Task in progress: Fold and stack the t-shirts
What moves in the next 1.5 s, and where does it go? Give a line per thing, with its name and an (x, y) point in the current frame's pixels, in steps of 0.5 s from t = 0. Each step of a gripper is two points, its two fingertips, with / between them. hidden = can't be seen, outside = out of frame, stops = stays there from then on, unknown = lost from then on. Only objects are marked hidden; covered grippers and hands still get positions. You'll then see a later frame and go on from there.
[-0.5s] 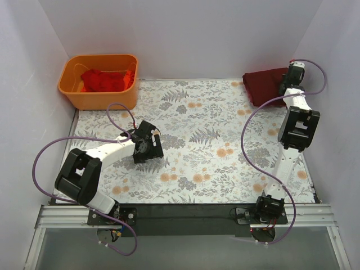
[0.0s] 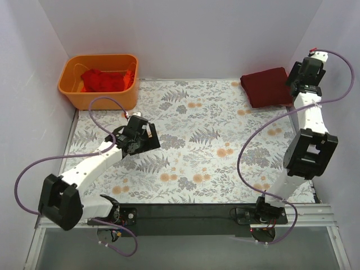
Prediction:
robot's left gripper: (141, 150)/(159, 145) (118, 138)/(138, 129) (100, 146)/(120, 135) (103, 153)/(121, 141)
robot's right gripper: (294, 81)/(308, 85) (278, 99)/(300, 106) (270, 135)/(293, 139) (266, 137)/(288, 140)

